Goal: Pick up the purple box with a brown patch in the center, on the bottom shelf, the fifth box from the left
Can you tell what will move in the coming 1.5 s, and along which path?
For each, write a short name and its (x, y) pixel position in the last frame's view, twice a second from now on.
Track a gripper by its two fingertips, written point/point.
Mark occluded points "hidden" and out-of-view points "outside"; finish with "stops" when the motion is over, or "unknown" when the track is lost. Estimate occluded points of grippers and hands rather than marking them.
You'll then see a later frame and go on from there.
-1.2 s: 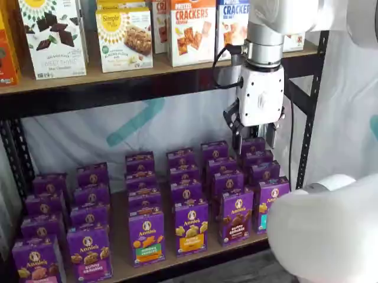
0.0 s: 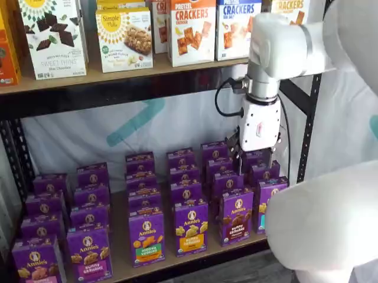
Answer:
robot gripper: (239, 175)/(270, 168) (240, 188)/(268, 182) (239, 198)/(266, 191) (236, 202)/(262, 196)

